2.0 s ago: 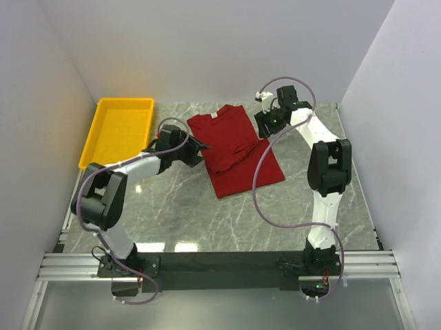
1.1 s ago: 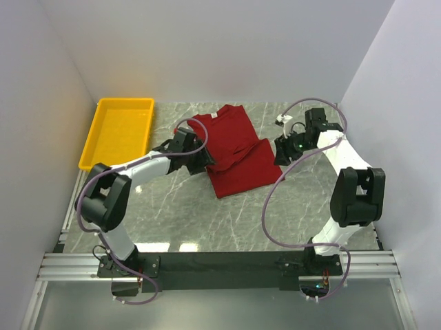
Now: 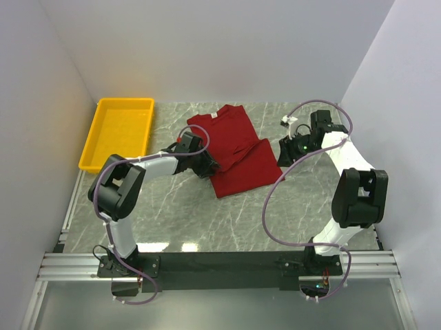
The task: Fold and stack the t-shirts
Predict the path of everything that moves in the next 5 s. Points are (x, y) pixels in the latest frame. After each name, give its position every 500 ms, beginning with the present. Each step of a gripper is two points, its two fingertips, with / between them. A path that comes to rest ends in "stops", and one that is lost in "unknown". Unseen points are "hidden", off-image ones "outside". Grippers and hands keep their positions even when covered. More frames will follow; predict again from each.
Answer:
robot's left gripper: (214, 173)/(221, 166) (213, 170)/(220, 163) (217, 172)/(220, 169) (219, 168)/(220, 167) (214, 170)/(220, 165) (218, 168)/(218, 168) (212, 160)/(212, 160) (209, 152)/(209, 152) (204, 157)/(204, 157) (202, 159)/(202, 159) (195, 161)/(199, 147)

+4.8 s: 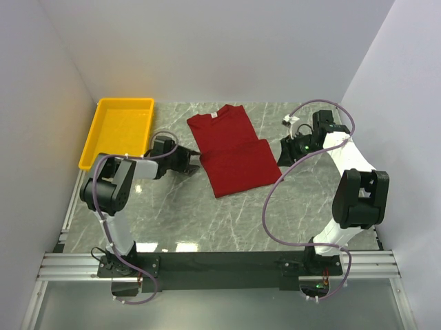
red t-shirt: (233, 150) (233, 150) (233, 150) (233, 150) (233, 153) (232, 157) (237, 192) (237, 199) (235, 192) (232, 190) (231, 189)
robot's left gripper: (198, 165)/(201, 153) (196, 153)/(205, 141) (211, 207)/(222, 197) (217, 197)/(222, 191) (220, 194)/(221, 193) (222, 198)/(222, 197) (237, 244)/(238, 243) (223, 230)/(224, 229) (204, 191)/(205, 190) (199, 185)/(199, 184) (193, 186)/(197, 180)
robot's right gripper: (277, 164)/(284, 158) (281, 179)/(284, 167) (277, 188)/(277, 173) (278, 184)/(277, 170) (277, 189)/(274, 175) (275, 181)/(275, 181) (288, 214)/(288, 214) (287, 202)/(287, 202) (265, 166)/(265, 166) (254, 161)/(254, 161) (250, 161)/(251, 157)

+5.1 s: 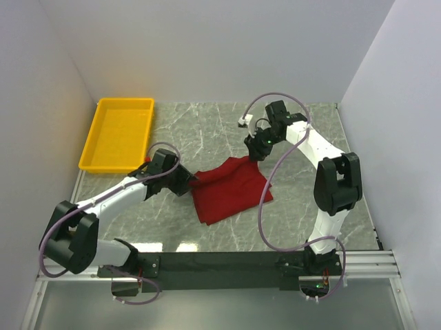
robot's left gripper: (192, 188)/(198, 179) (184, 175)/(191, 163) (192, 196)/(199, 186) (204, 182)/(210, 173) (195, 187)/(199, 178) (186, 166)/(195, 154) (171, 201)/(179, 190) (173, 209)/(181, 196) (179, 212)/(187, 199) (192, 217)/(202, 205) (191, 215)/(204, 202)
robot's right gripper: (249, 160)/(252, 154) (249, 153)/(255, 147) (242, 163)/(242, 163) (240, 163)/(240, 163) (246, 160)/(246, 160) (258, 148)/(259, 148) (277, 182)/(278, 182) (273, 183)/(274, 183) (272, 189)/(272, 188) (279, 178)/(285, 174) (266, 191)/(277, 186)

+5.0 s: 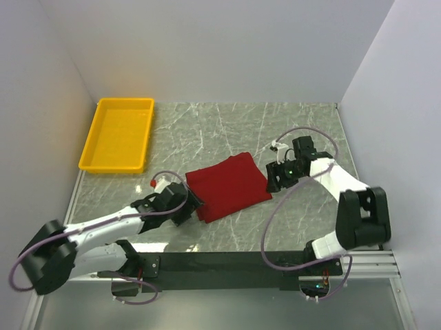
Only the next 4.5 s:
red t-shirt: (228, 188) (228, 188) (227, 188) (260, 164) (300, 142) (307, 142) stops
robot's left gripper: (191, 215)/(203, 202) (180, 212)/(192, 198) (176, 212)/(188, 198) (172, 213)/(183, 199) (172, 214)/(183, 199) (173, 215)/(185, 200) (174, 211)/(185, 197) (176, 209)/(188, 195) (175, 194)/(192, 181) (163, 182)/(184, 172)
robot's right gripper: (266, 191)/(277, 186) (257, 186)/(269, 184) (256, 190)/(258, 190) (284, 153)/(285, 153) (327, 142)/(328, 142) (328, 149)/(344, 151) (336, 135)/(339, 135) (331, 149)/(332, 149) (330, 142)/(339, 140) (315, 163)/(338, 157)

